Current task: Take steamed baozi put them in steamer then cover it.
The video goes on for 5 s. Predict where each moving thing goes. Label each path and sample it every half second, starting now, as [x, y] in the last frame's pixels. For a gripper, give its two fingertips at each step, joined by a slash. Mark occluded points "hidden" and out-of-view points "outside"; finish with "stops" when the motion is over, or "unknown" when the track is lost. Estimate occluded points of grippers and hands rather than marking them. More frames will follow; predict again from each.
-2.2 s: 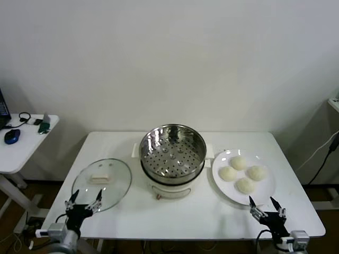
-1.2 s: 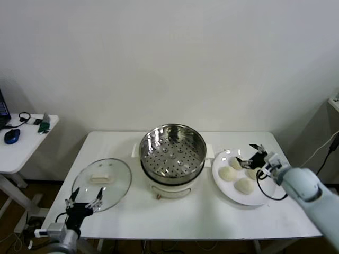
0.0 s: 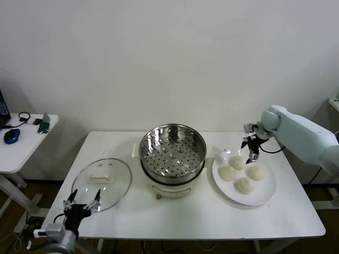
white baozi: [238, 163] [238, 163] [237, 162] [236, 152] [226, 133] [197, 116] [184, 131] [175, 140] [174, 141] stops
robot's right gripper: [242, 151]/[246, 167] [240, 155]/[245, 170] [239, 156]/[243, 169] [238, 150]/[242, 162] [219, 111]/[229, 124] [183, 119]/[199, 128] [172, 134]/[187, 140] [169, 140]/[184, 145] [166, 137]/[184, 143] [193, 119]/[209, 132] [236, 141]/[243, 159]

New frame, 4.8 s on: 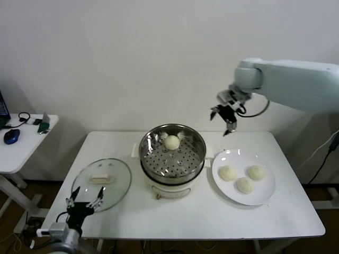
white baozi: [228, 174] [228, 174] [228, 173] [226, 173] [224, 162] [213, 131] [175, 139] [160, 149] [158, 154] stops
robot's left gripper: [80, 186]/[103, 185] [79, 185]/[102, 185] [76, 186]/[99, 186] [75, 186]/[98, 186] [73, 187]/[97, 186] [75, 184]/[98, 184] [73, 183]/[97, 182] [73, 182]/[96, 182] [73, 182]/[97, 182] [75, 182]/[98, 182] [77, 182]/[101, 182]
robot's right gripper: [226, 128]/[236, 145] [237, 154]/[242, 172] [232, 164]/[235, 181] [229, 168]/[232, 181] [230, 153]/[232, 165] [205, 116]/[207, 130] [169, 135]/[173, 149] [159, 144]/[165, 157] [158, 143]/[164, 160] [191, 132]/[198, 149] [251, 156]/[258, 175]

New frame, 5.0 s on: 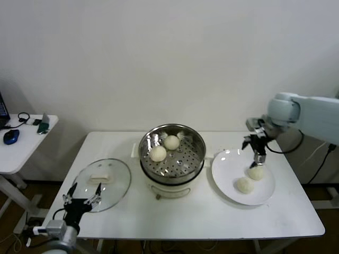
white baozi: [245, 185] [245, 185] [245, 184] [244, 180] [225, 171] [195, 160] [177, 161] [174, 168] stops
robot's right gripper: [251, 156]/[258, 175] [251, 170]/[257, 188] [247, 176]/[252, 194] [244, 178]/[248, 191] [228, 134]/[236, 146] [175, 133]/[190, 140] [173, 162]/[188, 166] [167, 169]/[185, 172] [178, 145]/[197, 154] [238, 131]/[249, 148] [258, 151]/[264, 169]

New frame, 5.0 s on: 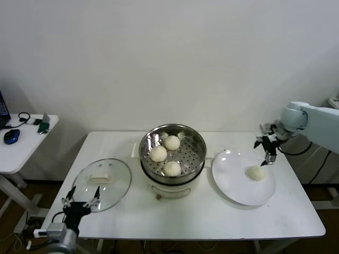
white baozi: [256, 173] [256, 173] [256, 173] [254, 165] [224, 129] [193, 141] [189, 153] stops
robot's left gripper: [76, 185]/[100, 185] [76, 188]/[99, 188] [75, 189]/[99, 188] [76, 189]/[99, 189] [78, 186]/[101, 186] [76, 185]/[100, 185] [75, 186]/[99, 186] [75, 185]/[98, 185] [74, 183]/[98, 183] [72, 177]/[96, 178] [64, 170]/[90, 172]
robot's right gripper: [258, 151]/[264, 169] [258, 163]/[263, 180] [259, 167]/[263, 181] [254, 157]/[258, 169] [221, 123]/[225, 137] [195, 136]/[200, 151] [191, 147]/[196, 160] [188, 145]/[195, 163] [180, 121]/[181, 141] [207, 93]/[194, 109] [238, 103]/[219, 112]

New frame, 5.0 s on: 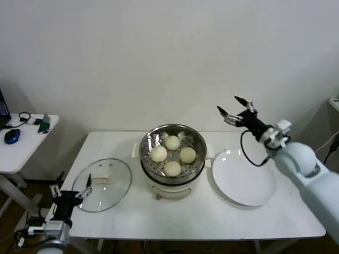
glass lid with white handle: [102, 185] [102, 185] [102, 185] [102, 185] [102, 184] [101, 184] [100, 183] [97, 173] [96, 146] [129, 137] [162, 140]
robot's left gripper: [64, 170]/[90, 172] [60, 161]/[84, 170] [83, 170]/[94, 181] [97, 170]/[103, 182] [98, 165]/[102, 176] [98, 165]/[101, 174] [97, 169]/[98, 171] [93, 160]/[93, 161] [86, 128]/[87, 130] [119, 112]/[120, 114] [160, 122]/[161, 124]
robot's right gripper: [238, 103]/[219, 112] [253, 168]/[234, 172] [255, 183]/[235, 184] [257, 189]/[236, 189] [259, 187]/[237, 188] [258, 186]/[236, 187] [257, 186]/[235, 187] [259, 190]/[237, 191] [259, 198]/[236, 199] [256, 197]/[234, 199] [257, 194]/[235, 196]

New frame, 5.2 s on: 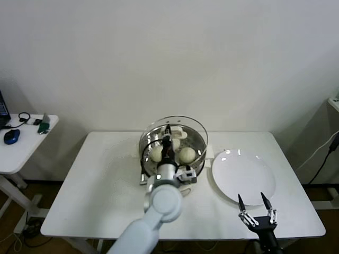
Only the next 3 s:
robot's left gripper: [168, 124]/[169, 125] [171, 131]/[171, 132] [171, 133]/[172, 135] [171, 134]/[172, 136] [171, 129]/[173, 141] [137, 129]/[149, 144] [91, 151]/[114, 157]

